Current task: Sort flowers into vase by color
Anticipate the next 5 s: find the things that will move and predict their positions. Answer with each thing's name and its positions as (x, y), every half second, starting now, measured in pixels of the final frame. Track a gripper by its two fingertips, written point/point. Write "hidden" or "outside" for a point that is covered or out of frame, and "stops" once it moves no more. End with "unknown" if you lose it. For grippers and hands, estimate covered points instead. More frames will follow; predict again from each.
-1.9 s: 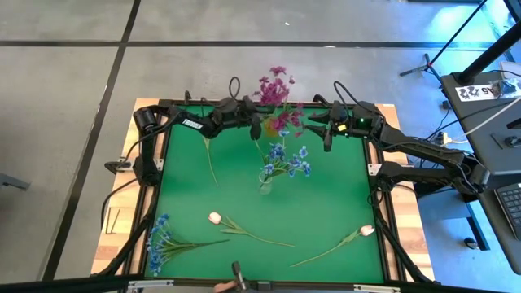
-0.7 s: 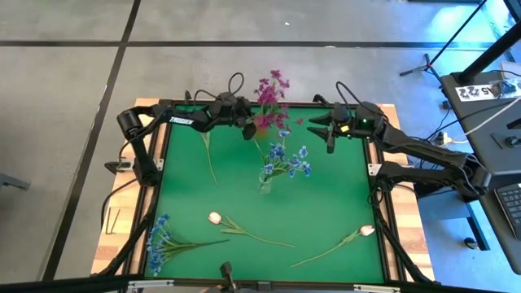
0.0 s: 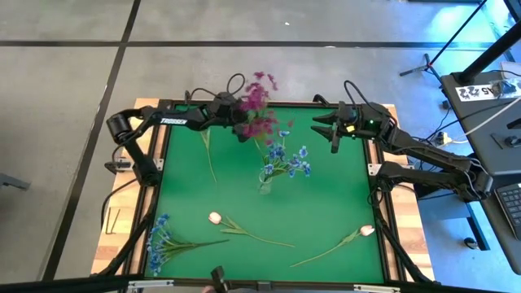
black tulip: (208, 147) (208, 147) (208, 147) (208, 147) (208, 147) (208, 147) (208, 147) (207, 146) (216, 118) (224, 95) (226, 91)
robot's left gripper: (255, 119)/(257, 123) (251, 114)/(254, 121) (225, 115)/(231, 121) (206, 143)/(214, 146) (204, 154)/(213, 157) (205, 151)/(213, 153) (205, 150)/(210, 152) (207, 150)/(208, 150) (208, 133)/(208, 133) (227, 103)/(227, 103) (230, 101)/(230, 101)

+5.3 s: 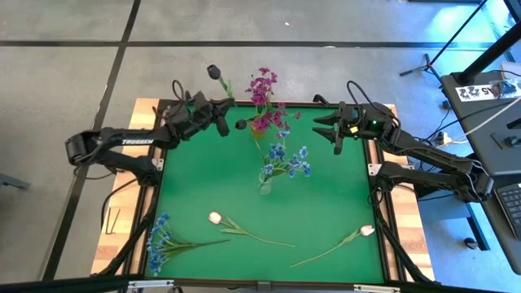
black tulip: (226, 90) (233, 86) (241, 88) (246, 93) (246, 100) (243, 109) (240, 110) (238, 106) stops
robot's left gripper: (234, 99)/(234, 99) (240, 96)/(240, 96) (248, 96)/(248, 96) (249, 99)/(249, 100) (252, 104)/(254, 109) (248, 108)/(253, 116) (237, 113)/(242, 122) (226, 129)/(230, 139) (221, 146)/(224, 156) (232, 184)/(232, 195) (241, 194)/(240, 206)
robot's right gripper: (312, 128)/(314, 121) (312, 127)/(314, 119) (312, 127)/(314, 119) (312, 127)/(314, 119) (312, 127)/(314, 119) (312, 127)/(314, 120) (315, 127)/(316, 119) (331, 127)/(331, 118) (347, 137)/(344, 128) (346, 132)/(344, 122) (326, 149)/(326, 139)

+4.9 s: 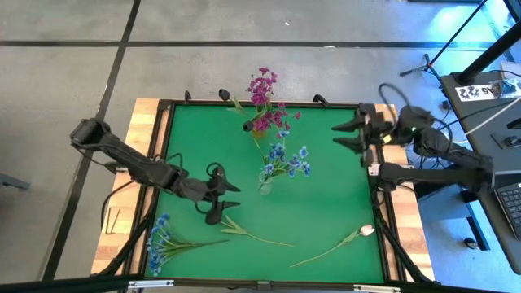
pale pink tulip: (339, 244) (339, 244) (339, 244) (339, 244) (340, 244) (337, 238) (324, 226) (309, 217) (302, 212) stops
robot's left gripper: (240, 192)/(240, 204) (243, 205)/(242, 217) (249, 212)/(248, 224) (251, 212)/(250, 224) (251, 212)/(250, 224) (253, 213)/(253, 225) (263, 212)/(263, 224) (265, 214)/(264, 225) (262, 221)/(261, 231) (262, 224)/(261, 233) (263, 221)/(263, 228)
robot's right gripper: (333, 139)/(332, 129) (322, 190)/(320, 179) (320, 229)/(318, 219) (342, 250)/(338, 241) (345, 247)/(342, 239) (348, 237)/(347, 236) (339, 224)/(339, 223) (316, 215)/(315, 213) (309, 208)/(309, 206) stops

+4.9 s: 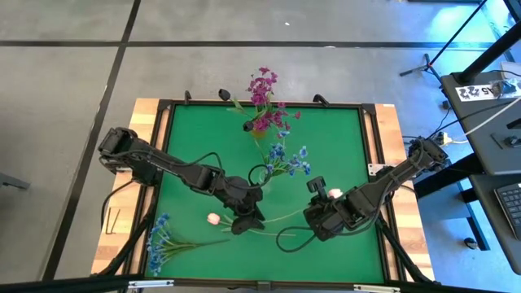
pale pink tulip: (303, 209) (301, 211) (300, 210) (299, 209) (299, 209) (299, 208) (302, 202) (306, 192) (311, 183) (315, 174) (321, 177)
robot's left gripper: (263, 221)/(263, 228) (263, 221)/(263, 228) (264, 219)/(264, 227) (262, 223)/(262, 231) (261, 219)/(261, 227) (261, 219)/(262, 223) (262, 220)/(262, 220) (263, 213)/(263, 213) (261, 198)/(261, 198) (264, 192)/(264, 192) (270, 195)/(270, 195)
robot's right gripper: (310, 206)/(310, 204) (309, 209)/(308, 207) (307, 207)/(307, 205) (306, 204)/(305, 202) (306, 203)/(305, 202) (306, 203)/(305, 202) (304, 208)/(303, 204) (311, 216)/(309, 203) (329, 223)/(331, 210) (298, 236)/(297, 223) (301, 192)/(301, 178)

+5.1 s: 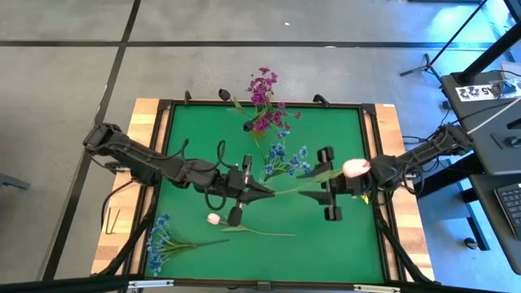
pale pink tulip: (322, 178) (324, 173) (317, 179) (310, 184) (292, 177) (275, 170) (275, 174) (276, 176) (278, 179) (278, 178) (274, 181)
blue flower bunch: (282, 162) (282, 162) (282, 162) (282, 162) (279, 151) (274, 141) (265, 145) (270, 146) (279, 156) (271, 153) (266, 152)
robot's left gripper: (273, 194)/(273, 194) (276, 192)/(276, 192) (276, 192)/(276, 193) (266, 176)/(266, 185) (256, 162)/(258, 171) stops
robot's right gripper: (300, 193)/(298, 179) (298, 193)/(296, 182) (296, 189)/(296, 187) (291, 192)/(291, 192) (284, 176)/(284, 175) (271, 174)/(271, 174) (271, 180)/(271, 179) (273, 185)/(273, 184) (275, 185)/(275, 184) (276, 184)/(276, 183) (275, 184)/(276, 174)

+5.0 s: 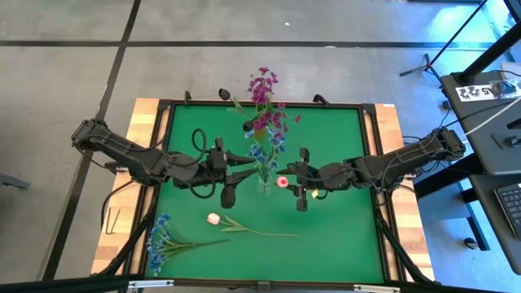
pale pink tulip: (243, 228) (243, 228) (243, 228) (243, 228) (243, 228) (243, 228) (244, 226) (245, 224) (251, 211) (255, 206) (256, 210)
robot's left gripper: (255, 161)/(257, 170) (255, 161)/(257, 170) (254, 161)/(256, 170) (254, 162)/(256, 171) (250, 161)/(252, 170) (250, 161)/(252, 169) (250, 158)/(253, 166) (250, 157)/(253, 165) (250, 157)/(253, 165) (250, 157)/(253, 165) (237, 150)/(239, 159)
robot's right gripper: (275, 184)/(276, 174) (285, 177)/(287, 167) (292, 180)/(293, 169) (306, 198)/(305, 187) (286, 237)/(284, 227) (267, 231)/(266, 222) (272, 239)/(270, 230) (278, 224)/(278, 220) (283, 216)/(283, 216) (291, 215)/(291, 215) (298, 216)/(298, 216)

